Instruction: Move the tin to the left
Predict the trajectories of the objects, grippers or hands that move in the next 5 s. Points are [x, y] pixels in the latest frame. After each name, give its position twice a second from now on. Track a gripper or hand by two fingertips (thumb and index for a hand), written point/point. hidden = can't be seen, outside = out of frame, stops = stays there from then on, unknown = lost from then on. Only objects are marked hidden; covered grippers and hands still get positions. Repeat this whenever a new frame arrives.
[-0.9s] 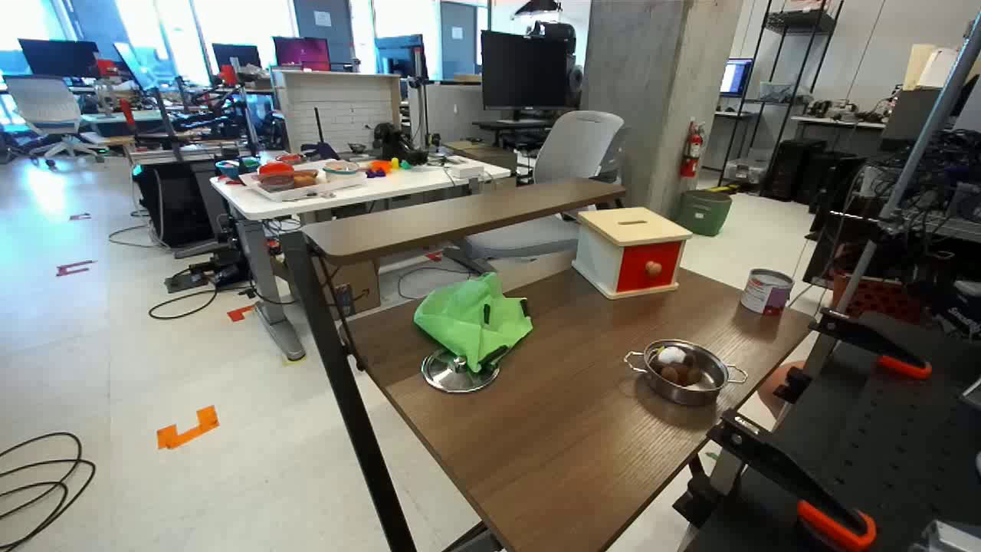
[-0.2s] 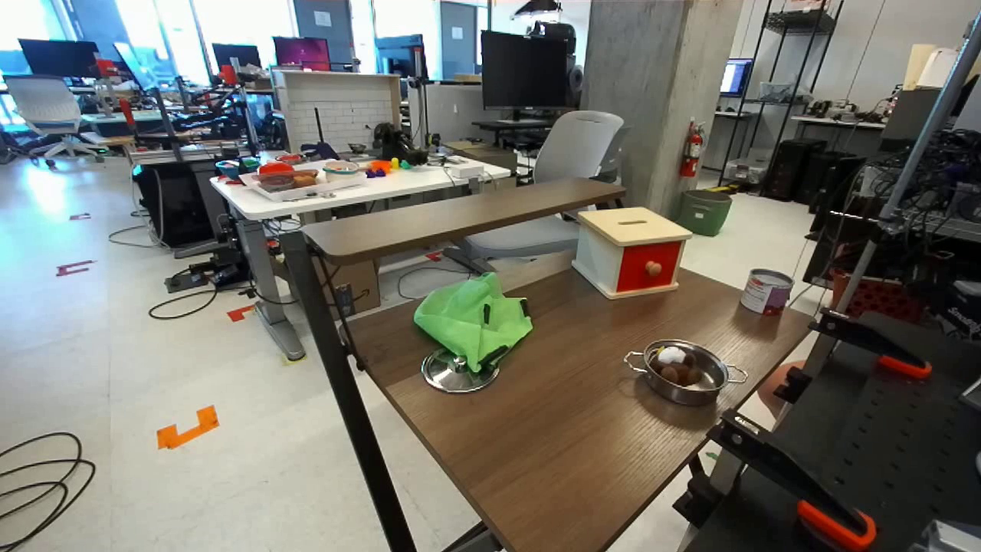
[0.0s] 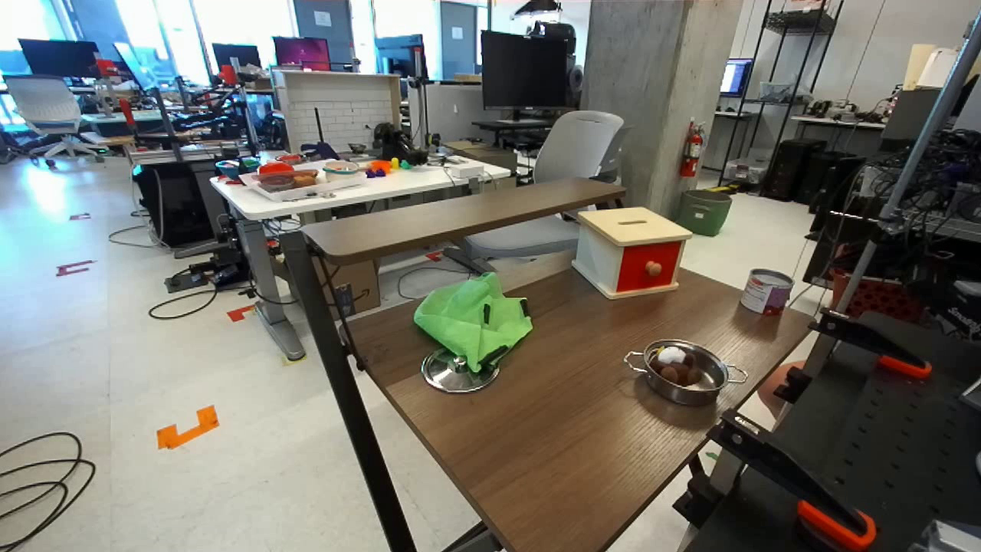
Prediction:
gripper: outside [965, 114]/[947, 118] [899, 167]/[870, 174] [877, 201]/[843, 212] [864, 231]/[825, 243] [836, 254]/[794, 263] [818, 271]/[768, 274] [807, 276]/[756, 277] [800, 277]/[749, 277] [793, 277]/[742, 275] [791, 277]/[740, 275]

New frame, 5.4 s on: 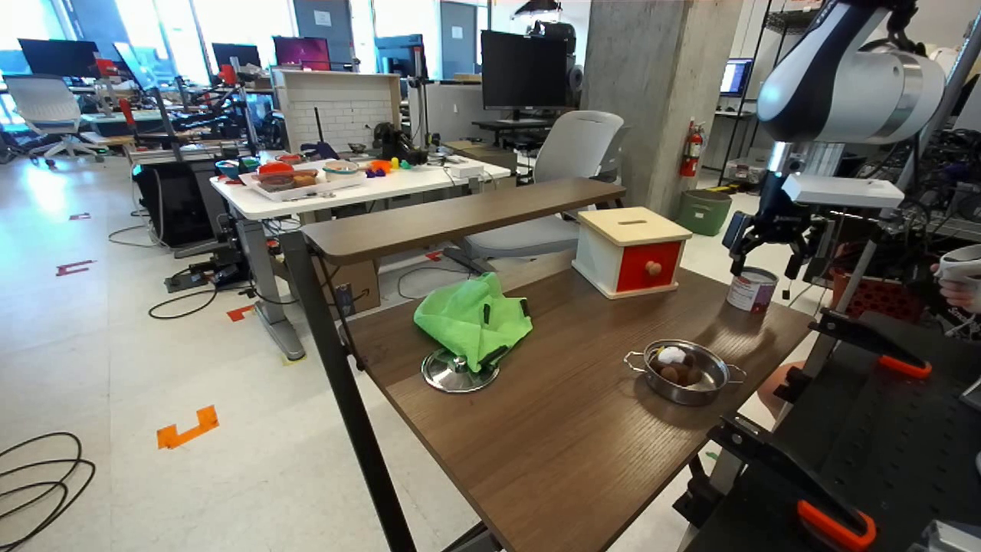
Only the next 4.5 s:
small tin can with white and purple label: [751, 290] [751, 290] [751, 290] [749, 287] [722, 271] [696, 254] [670, 249] [647, 274] [624, 298] [612, 311]
human hand holding a controller: [958, 264]/[935, 271] [956, 269]/[933, 278] [956, 269]/[933, 280] [971, 241]/[953, 252] [961, 223]/[940, 233] [951, 205]/[927, 214] [940, 200]/[914, 209] [926, 229]/[897, 238] [912, 259]/[880, 268] [904, 274]/[871, 284]
gripper: [790, 278]/[739, 276] [783, 277]/[733, 275] [777, 289]/[730, 287] [769, 290]/[732, 289] [761, 270]/[725, 269] [726, 240]/[691, 237] [680, 248]/[643, 246] [639, 271]/[600, 269] [630, 300]/[591, 299] [627, 311]/[586, 311]

